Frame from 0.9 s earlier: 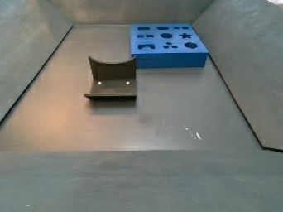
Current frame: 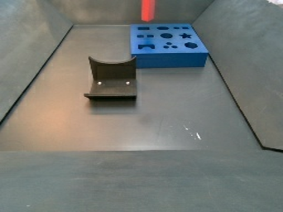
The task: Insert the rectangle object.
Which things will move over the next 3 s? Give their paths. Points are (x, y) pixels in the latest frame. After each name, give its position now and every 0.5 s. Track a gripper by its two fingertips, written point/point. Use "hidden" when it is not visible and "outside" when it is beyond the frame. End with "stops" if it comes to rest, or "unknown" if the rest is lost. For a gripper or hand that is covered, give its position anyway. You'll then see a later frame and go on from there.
red rectangular peg: (148, 8) (147, 11) (146, 12) (146, 13) (145, 14) (145, 17) (145, 19)
robot gripper: outside outside outside outside outside (146, 5)/(146, 3) (146, 11)/(146, 8)

